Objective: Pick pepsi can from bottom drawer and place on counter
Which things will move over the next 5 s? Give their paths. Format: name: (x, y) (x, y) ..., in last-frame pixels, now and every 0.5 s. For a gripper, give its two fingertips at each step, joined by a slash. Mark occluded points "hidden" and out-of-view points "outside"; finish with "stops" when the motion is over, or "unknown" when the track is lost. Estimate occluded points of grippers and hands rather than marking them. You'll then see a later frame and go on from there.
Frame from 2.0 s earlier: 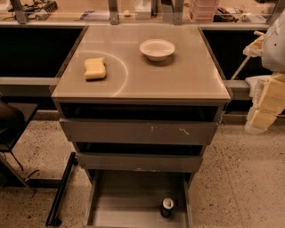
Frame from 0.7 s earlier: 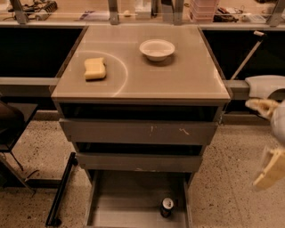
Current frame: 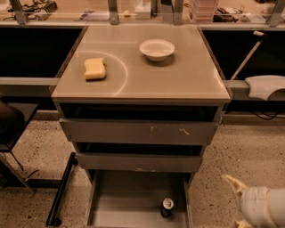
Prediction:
robot gripper: (222, 176)/(223, 226) (216, 192)/(212, 226) (210, 207)/(201, 226) (205, 211)/(192, 226) (203, 193)/(186, 226) (201, 193)/(183, 226) (193, 191)/(172, 226) (190, 188)/(167, 222) (185, 188)/(164, 222) (181, 189)/(162, 223) (179, 189)/(160, 223)

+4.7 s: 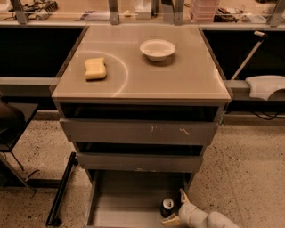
blue pepsi can: (167, 208) (167, 208) (167, 208) (167, 208) (168, 208) (169, 208) (176, 205) (180, 205) (177, 210) (173, 216) (172, 214)
robot gripper: (181, 189)/(162, 223) (178, 189)/(159, 223) (173, 193)/(159, 217) (169, 196)/(160, 210) (170, 196)/(160, 209) (171, 196)/(162, 208) (178, 193)/(169, 206) (181, 191)/(172, 208) (175, 195)/(167, 217) (170, 199)/(162, 225) (167, 196)/(159, 226)

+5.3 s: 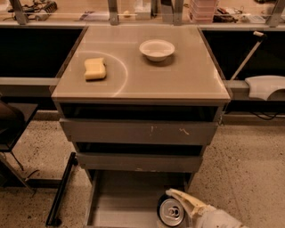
blue pepsi can: (171, 211) (147, 168) (125, 147) (129, 131) (156, 101) (184, 71) (186, 58) (190, 61) (217, 77) (225, 90) (212, 85)
robot gripper: (166, 191)/(158, 225) (135, 142)/(128, 184) (111, 117)/(107, 168) (114, 100)/(110, 153) (146, 72)/(138, 123) (178, 43)/(165, 93) (180, 29)/(168, 79) (184, 34)/(173, 81) (208, 55)/(201, 93) (216, 71)/(211, 102) (203, 63)/(199, 96)

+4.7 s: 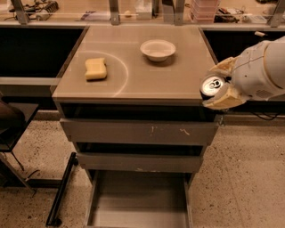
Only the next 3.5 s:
blue pepsi can: (216, 92) (210, 81) (212, 61) (207, 44) (177, 50) (170, 57) (167, 60) (168, 60)
robot gripper: (208, 72)/(203, 104) (201, 58)/(197, 91) (199, 40)/(199, 70) (192, 25)/(195, 51) (166, 32)/(168, 55) (158, 41)/(161, 62) (156, 44)/(159, 64) (157, 44)/(159, 65)

